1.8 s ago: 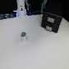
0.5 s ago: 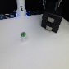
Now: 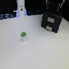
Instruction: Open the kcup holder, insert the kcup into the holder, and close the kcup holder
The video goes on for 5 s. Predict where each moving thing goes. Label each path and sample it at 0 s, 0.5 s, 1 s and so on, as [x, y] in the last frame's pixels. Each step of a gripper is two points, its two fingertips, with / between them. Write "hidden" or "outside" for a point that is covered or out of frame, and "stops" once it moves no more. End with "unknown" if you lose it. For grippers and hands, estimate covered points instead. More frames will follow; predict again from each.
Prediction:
black k-cup holder drawer with beige handle: [52, 16] [52, 16] [52, 16] [52, 16] [52, 16] [52, 16] [52, 17] [52, 19] [51, 21] [51, 23] [50, 25]
robot gripper: [47, 9]/[57, 11] [49, 12]/[58, 15] [48, 15]/[57, 19] [48, 17]/[56, 22] [47, 19]/[56, 24] [47, 19]/[55, 23] [47, 21]/[54, 24] [46, 23]/[54, 27] [45, 27]/[53, 31] [44, 30]/[52, 34] [43, 32]/[51, 37]

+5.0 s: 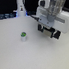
robot gripper: [43, 32]/[51, 37] [43, 32]/[52, 37] [41, 30]/[50, 36] [38, 26]/[46, 34] [36, 23]/[41, 32] [32, 22]/[35, 32] [27, 24]/[29, 35] [24, 27]/[24, 38] [22, 30]/[22, 41] [22, 32]/[22, 43] [23, 33]/[23, 42]

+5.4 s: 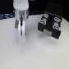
white k-cup with green lid: [24, 37] [24, 36] [27, 30] [32, 21] [39, 14] [42, 13] [45, 13] [47, 14] [47, 15] [49, 16] [51, 17]
robot gripper: [23, 35]/[23, 40] [24, 34]/[24, 38] [27, 27]/[27, 31] [32, 18]/[33, 22] [38, 10]/[41, 13] [40, 10]/[44, 12] [43, 10]/[47, 12] [45, 10]/[49, 12] [45, 12]/[50, 14] [47, 13]/[52, 15] [49, 13]/[54, 15]

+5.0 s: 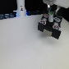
white k-cup with green lid: [51, 17] [51, 18] [50, 19] [50, 20] [50, 22] [50, 23] [50, 23] [50, 23] [50, 23] [50, 23] hidden
robot gripper: [49, 13]/[54, 15] [48, 15]/[54, 17] [48, 16]/[54, 18] [48, 16]/[55, 19] [47, 16]/[56, 20] [46, 16]/[57, 20] [44, 15]/[55, 18] [42, 16]/[54, 19] [40, 19]/[52, 23] [39, 24]/[51, 28] [40, 29]/[52, 33]

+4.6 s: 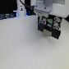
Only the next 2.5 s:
black k-cup holder drawer with beige handle: [50, 25] [50, 25] [50, 25] [51, 23] [51, 21] [52, 19]
robot gripper: [39, 25]/[51, 29] [40, 30]/[52, 33] [42, 36]/[53, 38] [44, 34]/[54, 34] [46, 31]/[55, 31] [48, 29]/[56, 28]

